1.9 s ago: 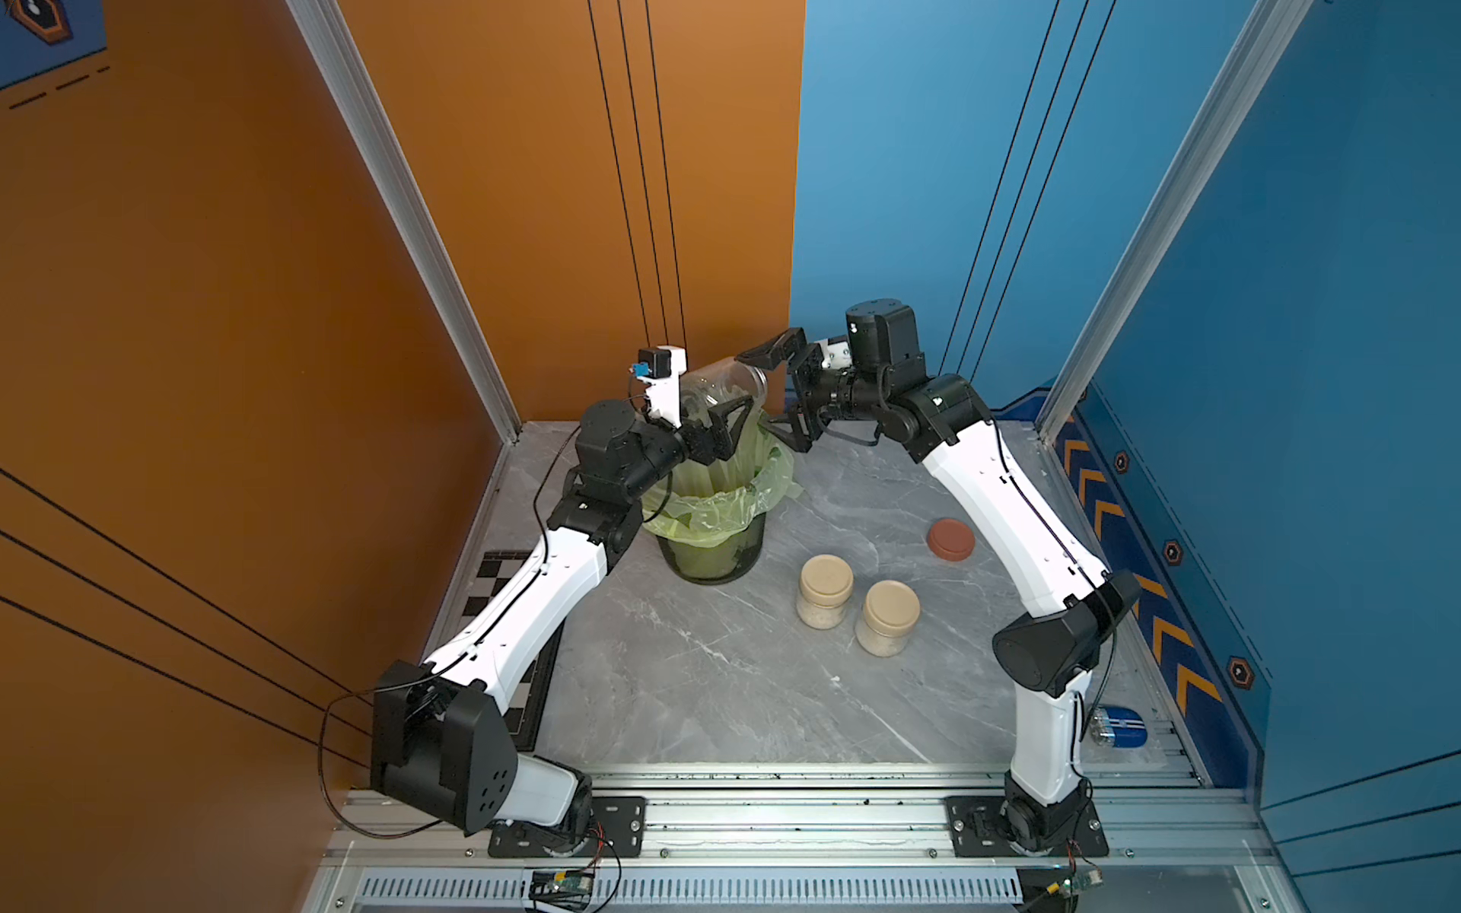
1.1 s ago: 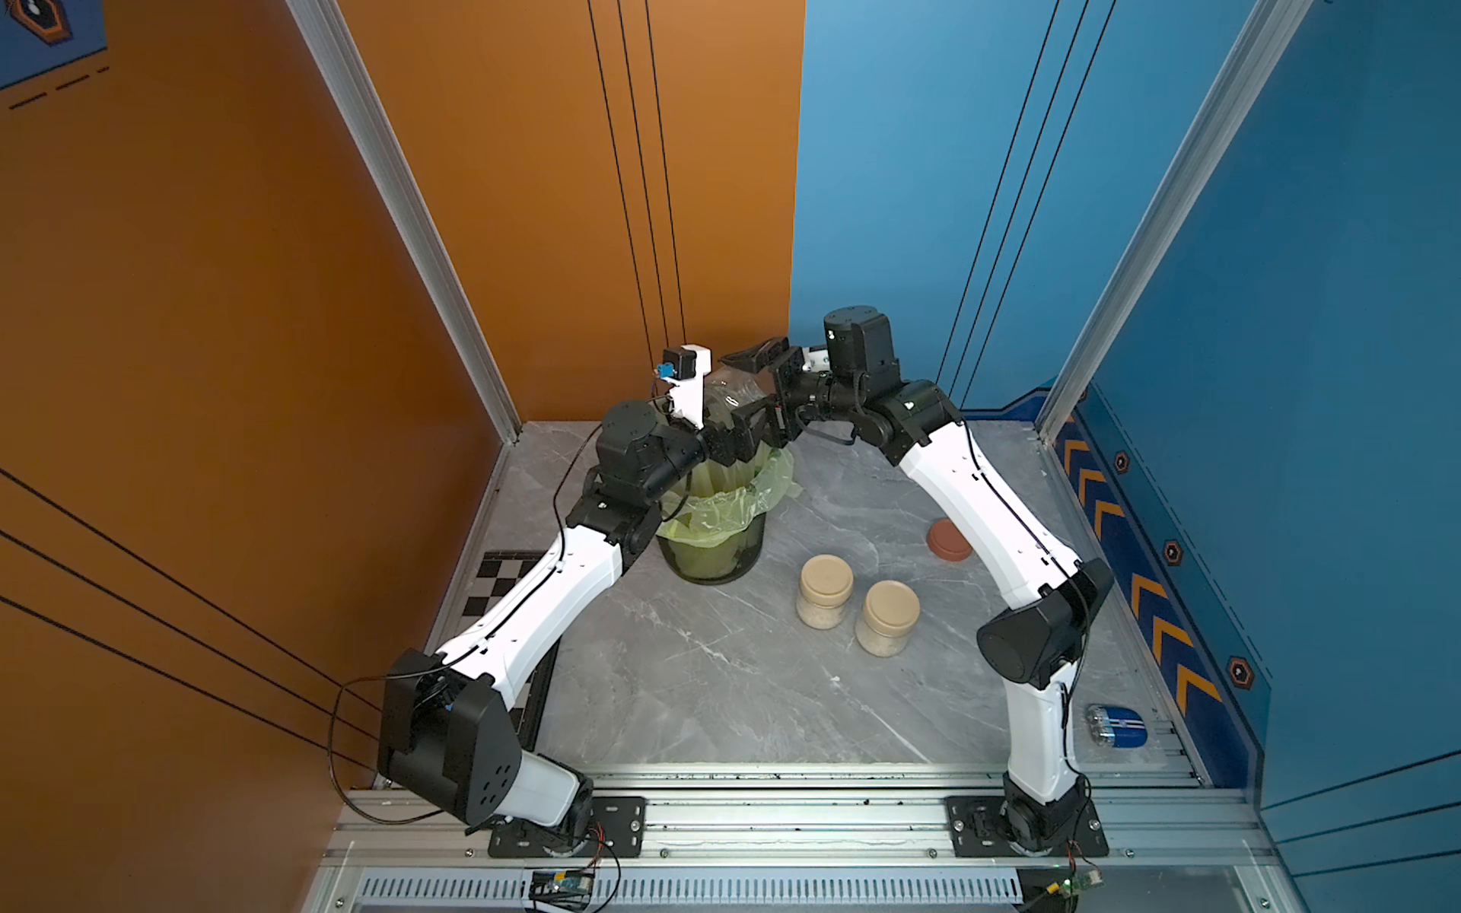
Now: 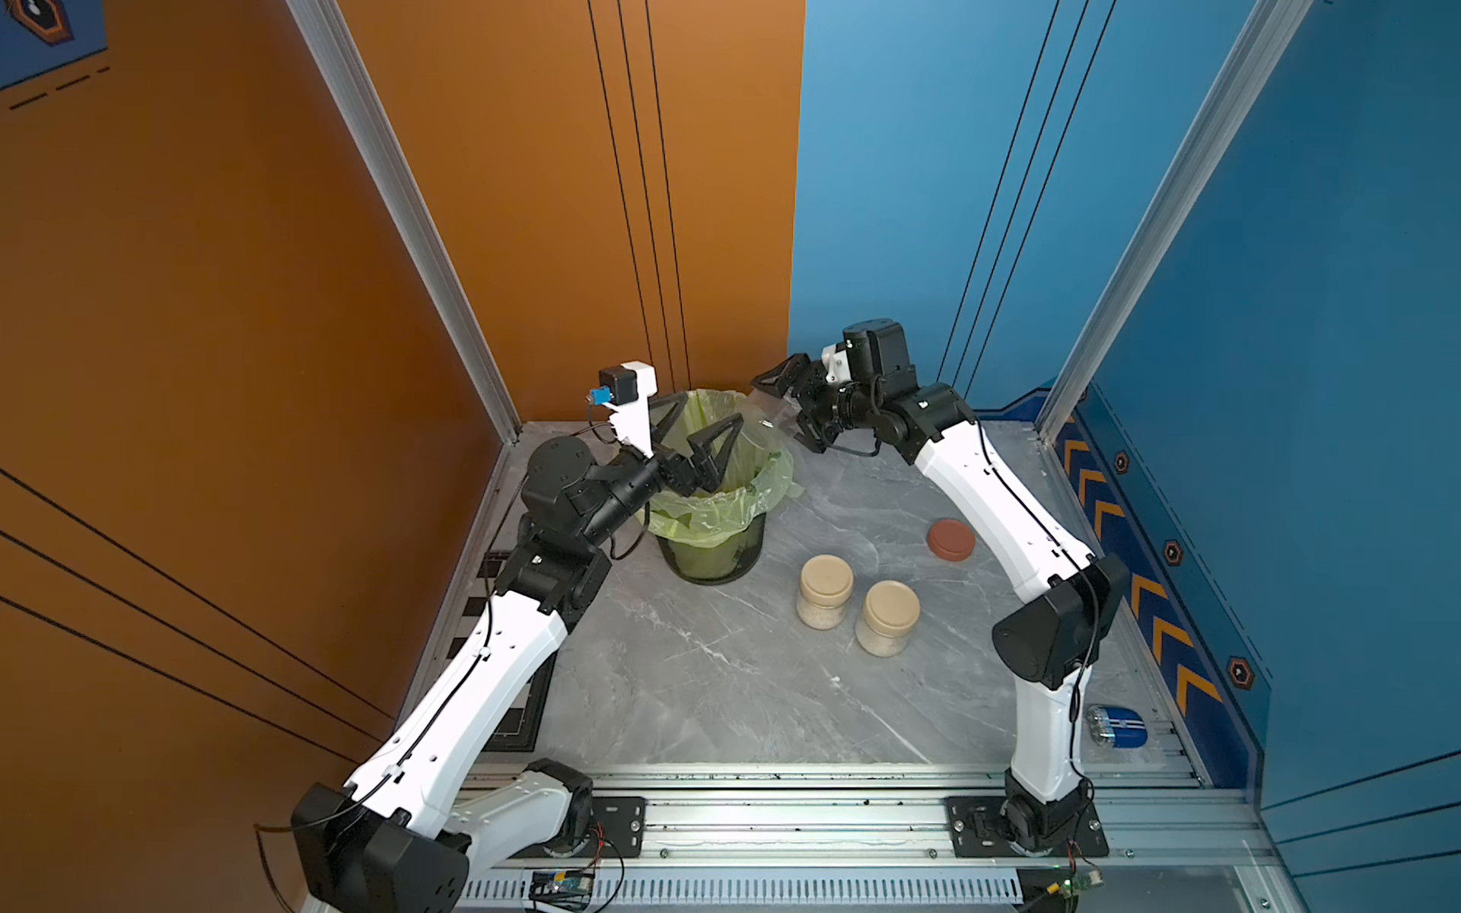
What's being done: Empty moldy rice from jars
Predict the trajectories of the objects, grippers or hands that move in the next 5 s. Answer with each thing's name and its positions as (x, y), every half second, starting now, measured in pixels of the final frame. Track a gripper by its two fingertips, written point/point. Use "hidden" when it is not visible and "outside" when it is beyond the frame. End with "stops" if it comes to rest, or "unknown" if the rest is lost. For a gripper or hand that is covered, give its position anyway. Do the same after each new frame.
empty clear jar: (776, 411) (810, 417) hidden hidden hidden hidden hidden hidden hidden hidden hidden
robot's left gripper: (686, 395)/(740, 417) (682, 454)/(736, 479) (703, 502)/(754, 532) (727, 539)/(776, 571) (728, 542)/(778, 573) (726, 543)/(776, 574) (724, 554)/(774, 584) stops
robot's right gripper: (755, 382)/(781, 422) (791, 406)/(828, 433) (846, 457)/(897, 470) (912, 505)/(970, 515) (942, 544)/(999, 557) (953, 563)/(1005, 585) (959, 575)/(1006, 603) (970, 577)/(1014, 608) (968, 569)/(1010, 601) (955, 568)/(1006, 603) (960, 556)/(1012, 595)

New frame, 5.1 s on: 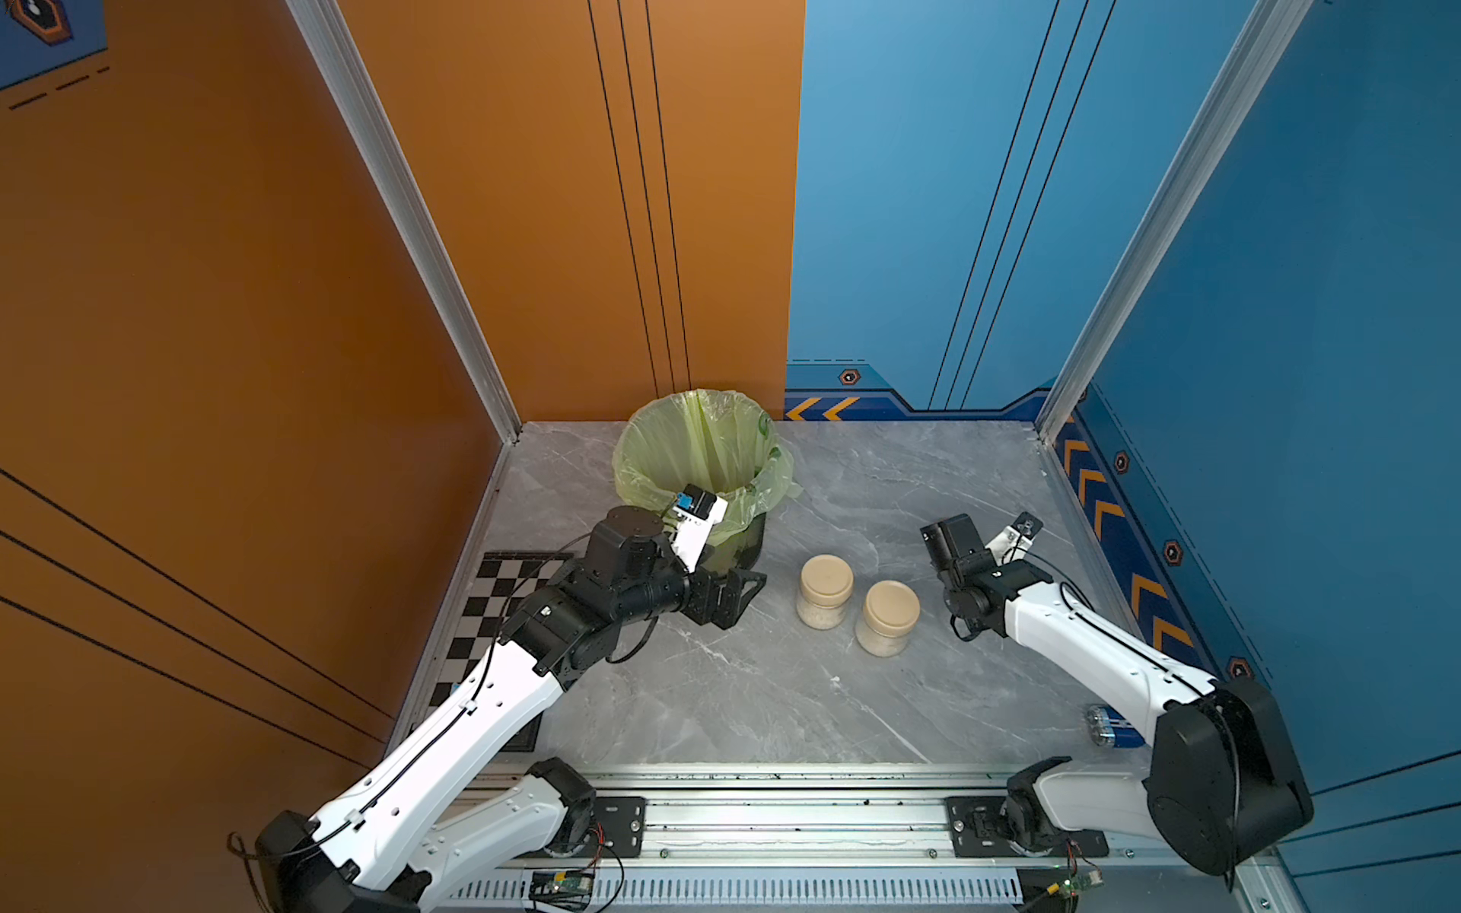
clear jar of rice: (886, 621) (886, 621) (886, 621) (886, 621) (886, 621) (889, 617) (898, 609) (893, 577) (862, 581) (828, 598) (803, 605)
beige jar lid: (890, 605) (890, 605) (890, 605) (890, 605) (890, 605) (894, 601) (902, 591) (902, 561) (884, 567) (856, 581) (835, 585)
robot's left gripper: (714, 551)/(764, 580) (708, 553)/(758, 581) (705, 562)/(754, 590) (700, 578)/(748, 607) (700, 577)/(748, 607) (699, 577)/(747, 606) (700, 578)/(748, 604) (713, 586)/(759, 619) (748, 607)/(786, 664) (773, 590)/(810, 655) (787, 573)/(824, 636)
robot's right gripper: (963, 553)/(1015, 593) (946, 538)/(1010, 562) (890, 557)/(955, 557) (861, 602)/(923, 590) (857, 616)/(917, 603) (860, 625)/(913, 617) (875, 617)/(925, 609) (871, 576)/(925, 573) (839, 571)/(892, 572) (806, 593)/(855, 594) (780, 600)/(825, 602)

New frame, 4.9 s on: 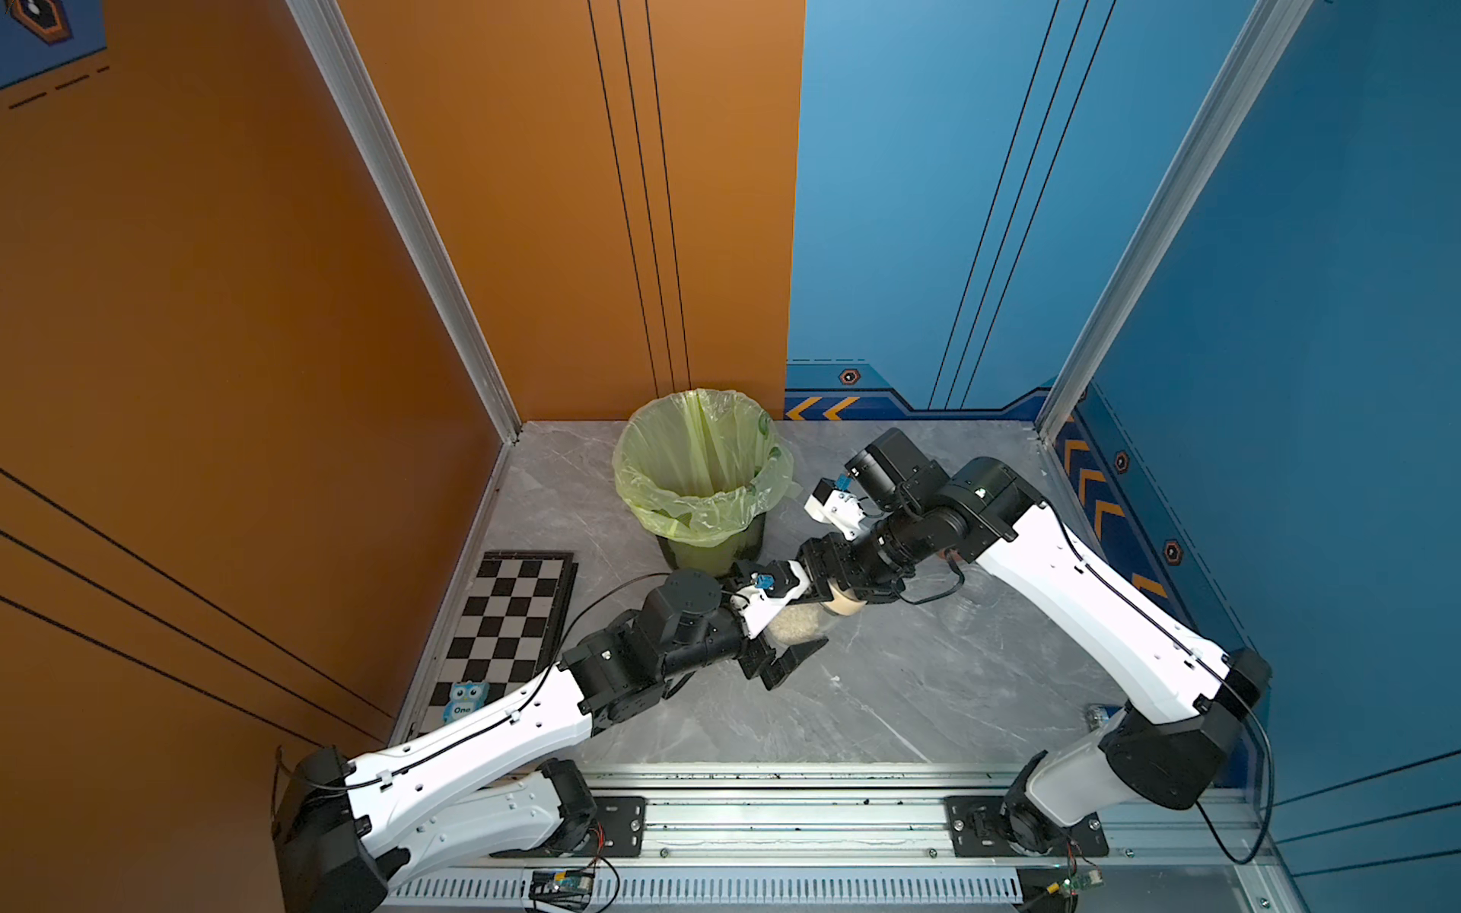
clear jar of rice: (806, 607) (793, 596) (767, 568) (753, 556) stops
beige jar lid: (838, 587) (824, 575) (793, 536) (774, 520) (769, 520) (772, 523) (774, 525) (774, 525) (769, 518) (769, 511) (776, 486)
robot's left gripper: (787, 577)/(823, 640) (786, 573)/(818, 628) (763, 552)/(800, 597) (743, 543)/(784, 581) (741, 544)/(782, 580) (740, 544)/(781, 580) (742, 546)/(782, 581) stops
robot's right gripper: (784, 601)/(829, 604) (773, 595)/(817, 598) (764, 587)/(814, 591) (779, 569)/(827, 572) (757, 526)/(806, 534) (752, 507)/(799, 517) (750, 509)/(792, 518) (745, 515)/(787, 524) (746, 512)/(783, 516) (749, 510)/(777, 510) (762, 484)/(787, 487)

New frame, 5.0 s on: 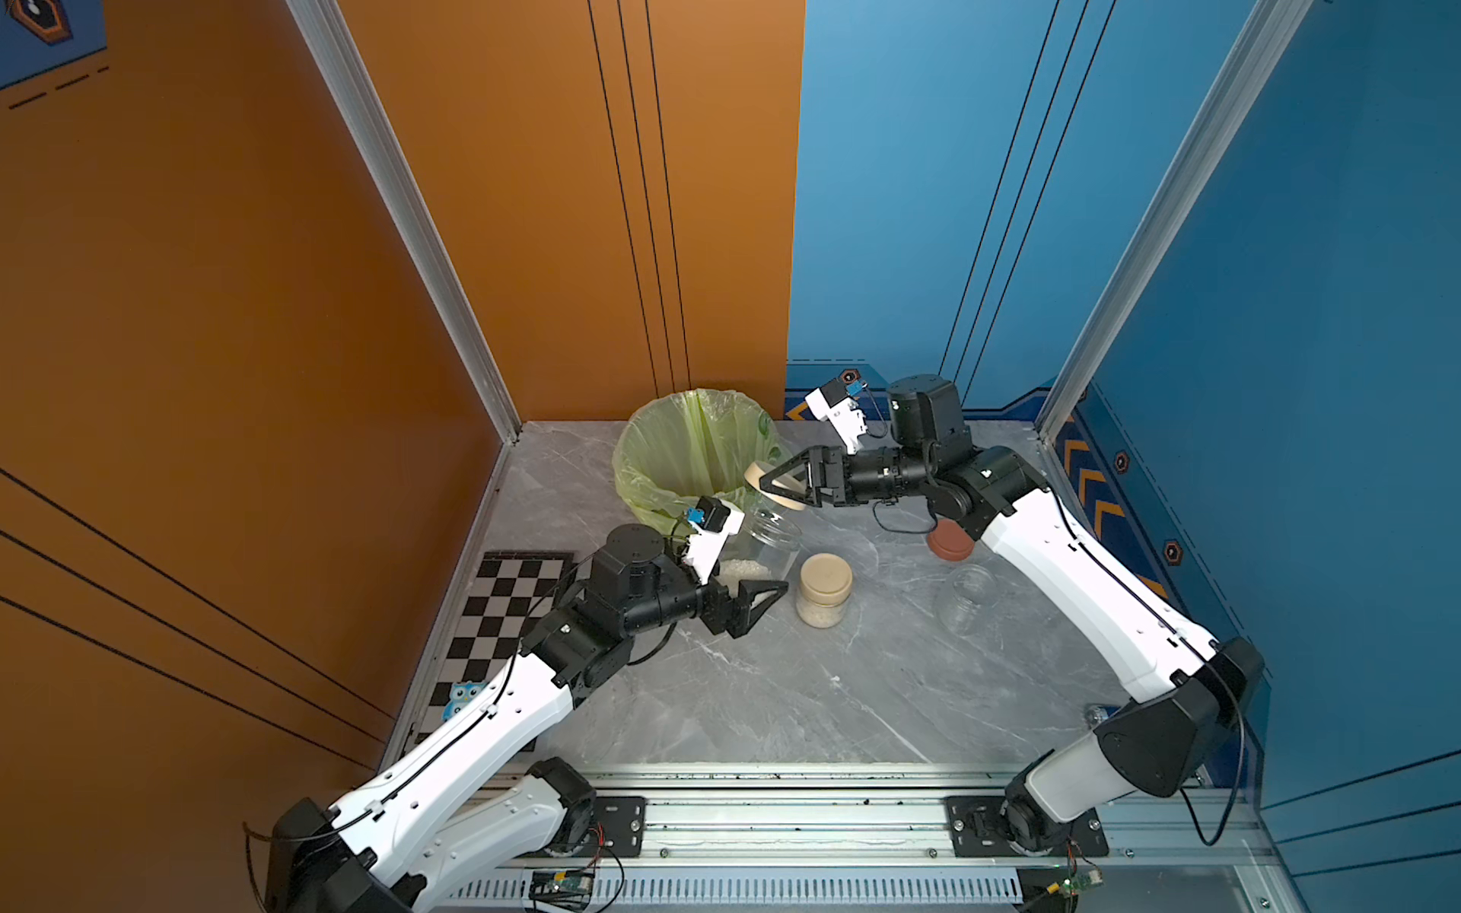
clear jar of rice: (756, 552) (758, 552) (758, 549) (756, 545) (754, 540) (750, 531) (745, 530) (739, 519) (725, 499) (676, 493) (660, 461)
beige jar lid: (776, 486) (810, 472) hidden hidden (879, 509) (873, 524) (876, 535) stops
robot's left gripper: (749, 552)/(786, 587) (748, 551)/(785, 586) (748, 546)/(784, 581) (745, 542)/(782, 577) (743, 540)/(781, 575) (738, 532)/(777, 567) (734, 531)/(774, 565) (730, 519)/(772, 553) (715, 502)/(762, 530) (660, 495)/(714, 523) (650, 474)/(698, 485)
robot's right gripper: (762, 484)/(787, 486) (795, 470)/(826, 475) (857, 470)/(898, 479) (881, 487)/(927, 498) (867, 503)/(912, 512) (857, 512)/(900, 518) (854, 533)/(905, 541) (855, 529)/(907, 540) (851, 478)/(908, 492) (790, 475)/(848, 489) (760, 438)/(816, 459)

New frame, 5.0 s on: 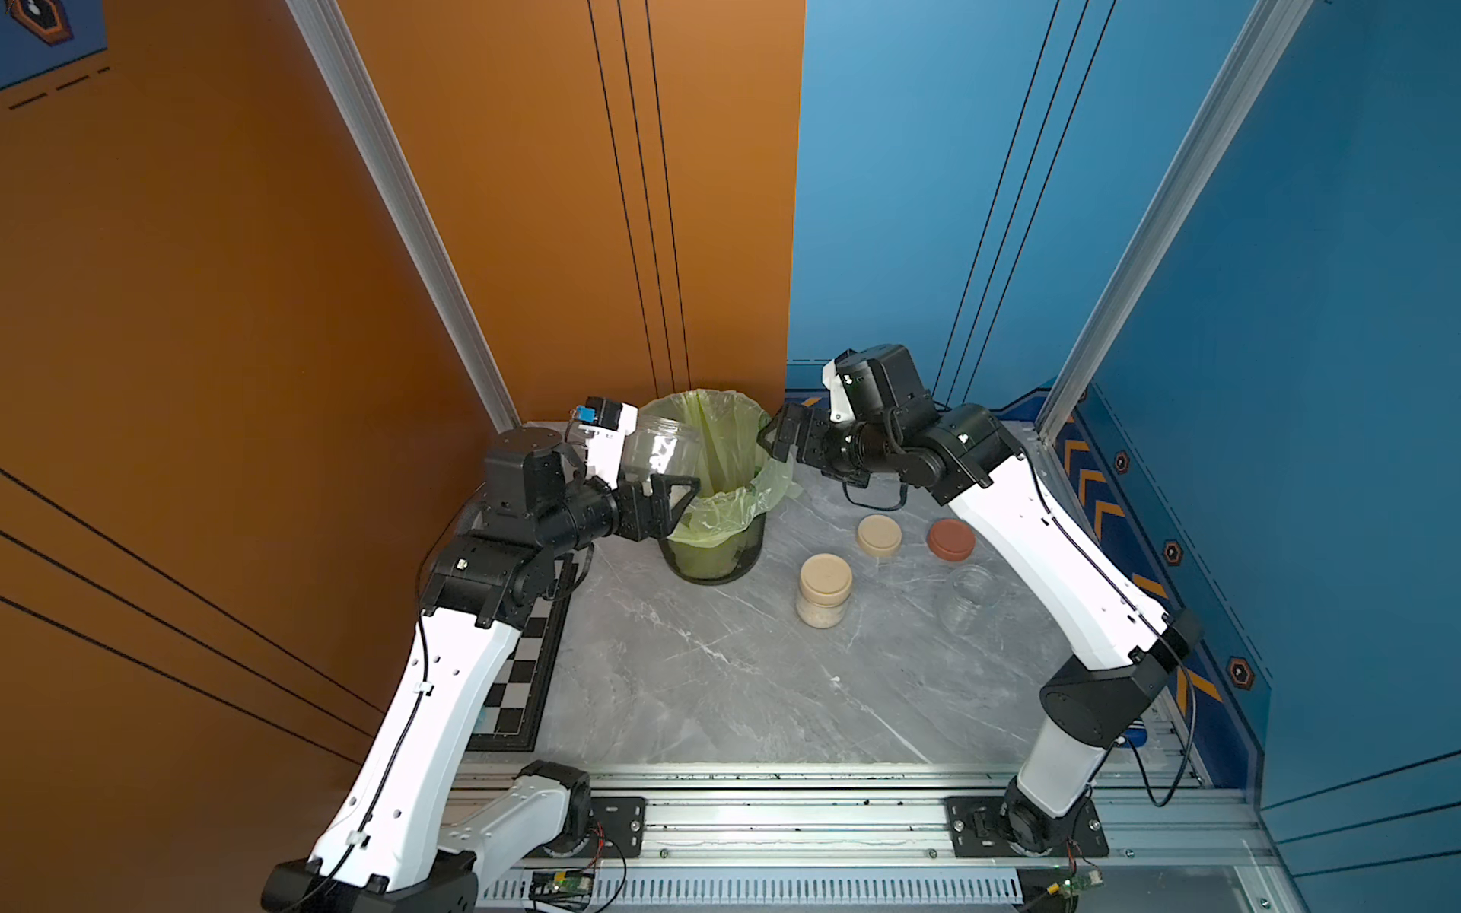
clear jar of rice: (660, 461) (673, 461) (686, 460) (692, 455) (686, 452) (690, 450) (690, 446) (688, 441) (687, 441) (676, 431) (668, 421)
robot's left gripper: (650, 474)/(698, 484) (672, 482)/(712, 489) (690, 478)/(730, 487) (696, 473)/(736, 483) (669, 444)/(722, 467) (667, 429)/(723, 457) (675, 427)/(733, 452) (671, 419)/(730, 442) (674, 419)/(725, 438) (665, 422)/(716, 437) (651, 416)/(703, 426)
robot's right gripper: (760, 438)/(816, 458) (720, 422)/(767, 447) (673, 444)/(723, 466) (672, 437)/(715, 457) (676, 420)/(715, 451) (686, 414)/(718, 458) (678, 405)/(704, 457) (671, 400)/(695, 453) (670, 400)/(693, 453) (684, 396)/(709, 456) (719, 394)/(746, 449)

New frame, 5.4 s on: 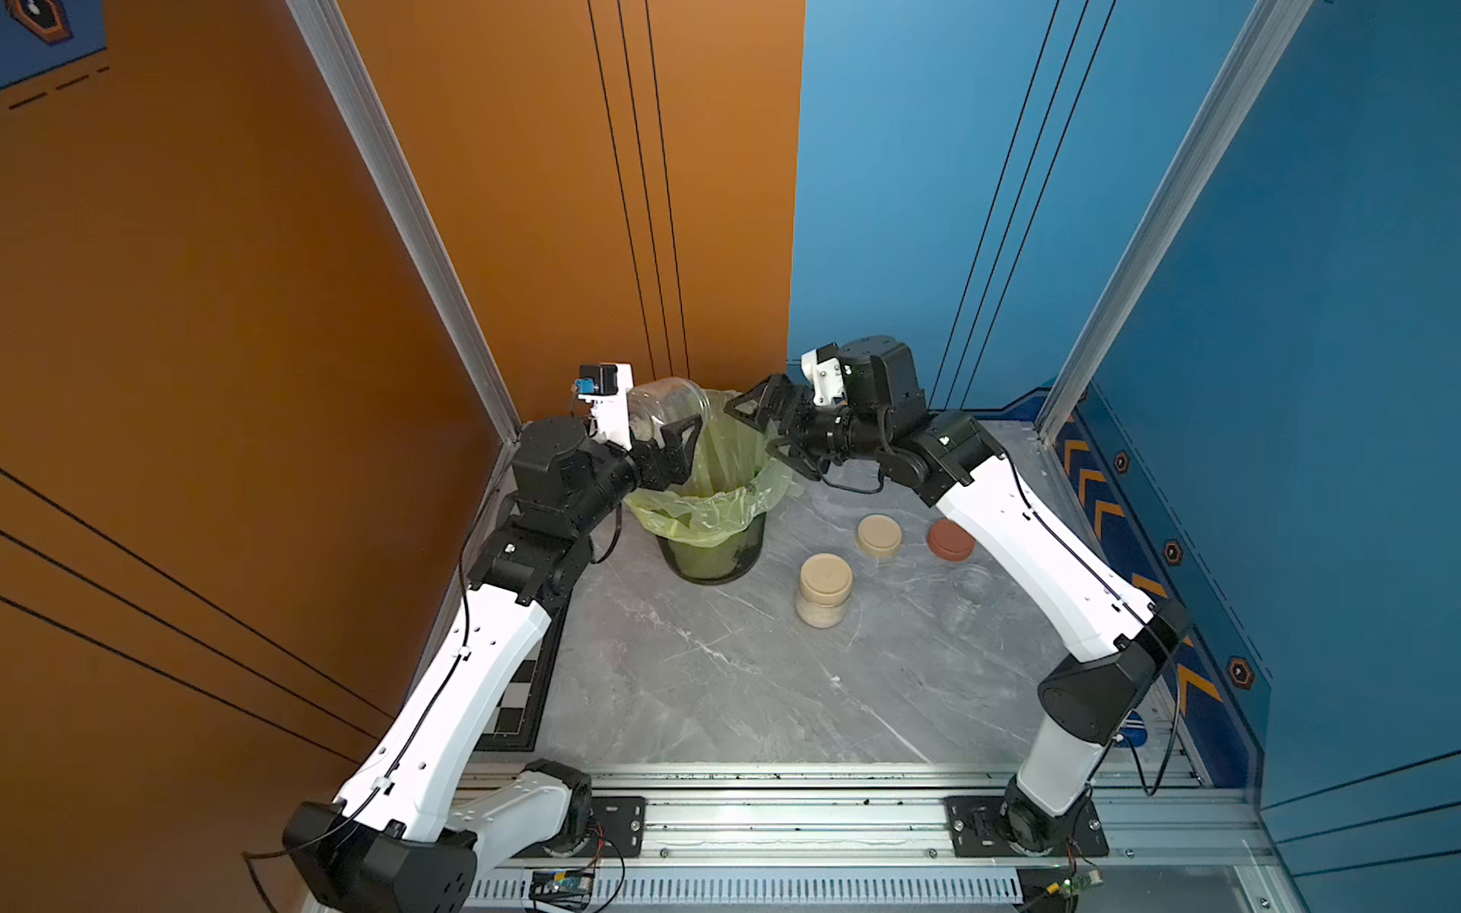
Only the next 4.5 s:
clear jar of rice: (664, 413) (662, 395) (661, 390) (666, 425) (677, 428) (687, 430) (701, 438) (702, 435) (694, 439) (694, 450)
robot's left gripper: (644, 413)/(697, 420) (645, 416)/(698, 416) (635, 400)/(689, 392) (649, 459)/(703, 452) (668, 459)/(724, 466) (677, 452)/(721, 423) (665, 448)/(716, 432) (650, 421)/(707, 433) (657, 422)/(716, 436) (696, 485)/(747, 483)
robot's right gripper: (728, 408)/(766, 446) (745, 429)/(796, 448) (754, 446)/(806, 461) (764, 467)/(814, 481) (771, 472)/(820, 488) (774, 473)/(822, 491) stops

